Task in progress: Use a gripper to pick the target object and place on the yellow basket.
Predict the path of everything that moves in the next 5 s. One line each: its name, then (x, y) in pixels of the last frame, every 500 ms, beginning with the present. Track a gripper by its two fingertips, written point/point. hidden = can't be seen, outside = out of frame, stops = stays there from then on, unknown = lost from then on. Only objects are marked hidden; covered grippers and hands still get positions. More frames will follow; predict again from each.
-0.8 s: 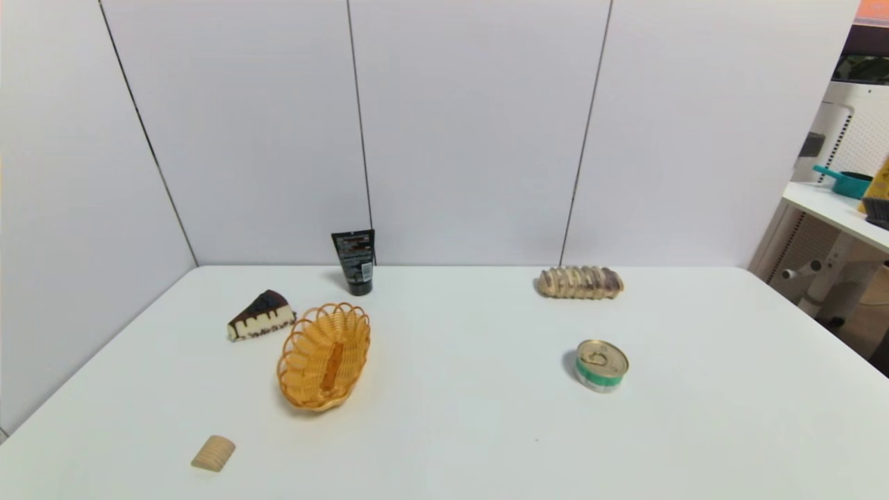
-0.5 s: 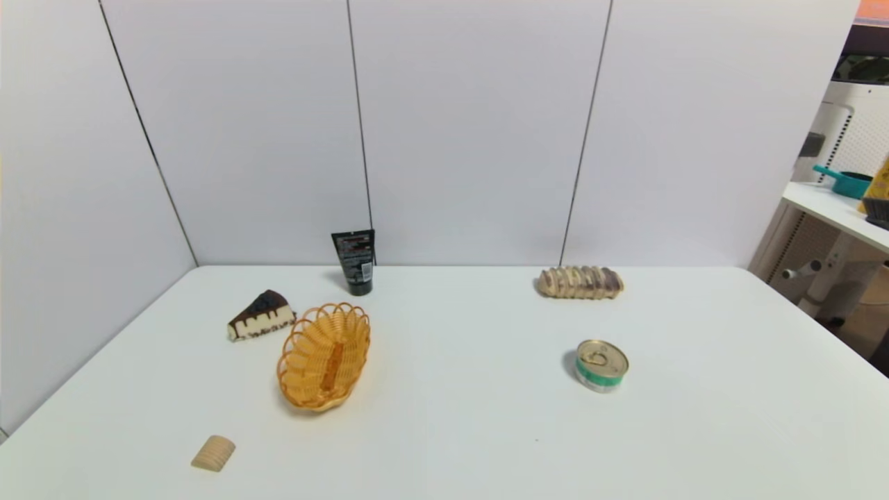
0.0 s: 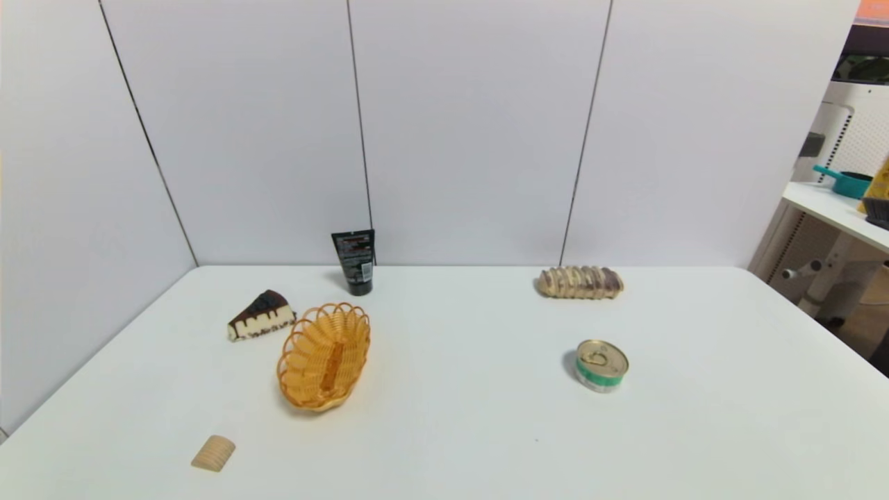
robot's left gripper: outside outside/(27, 476) outside (81, 97)/(171, 105) (187, 157)/(236, 182) (229, 243)/(261, 269) (247, 278)/(274, 303) (257, 279)/(283, 303) (270, 291)/(284, 304) (280, 283)/(291, 294) (263, 212)/(277, 227)

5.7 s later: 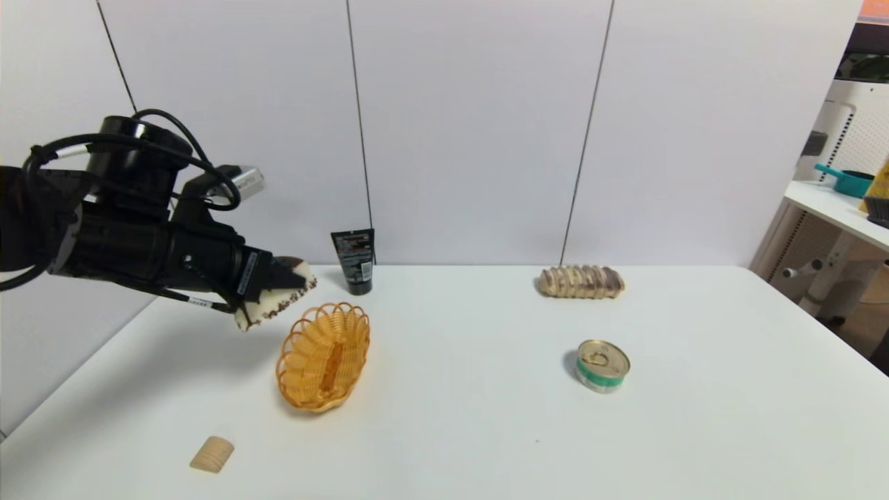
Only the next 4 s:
chocolate-topped cake slice: (274, 292) (294, 314) (315, 336) (324, 344) stops
robot's left gripper: (281, 262)/(304, 269) (311, 288)/(332, 297) (320, 300)/(352, 314) (309, 276)/(351, 294) (205, 176)/(273, 196) (39, 270)/(131, 299) (7, 467)/outside outside outside

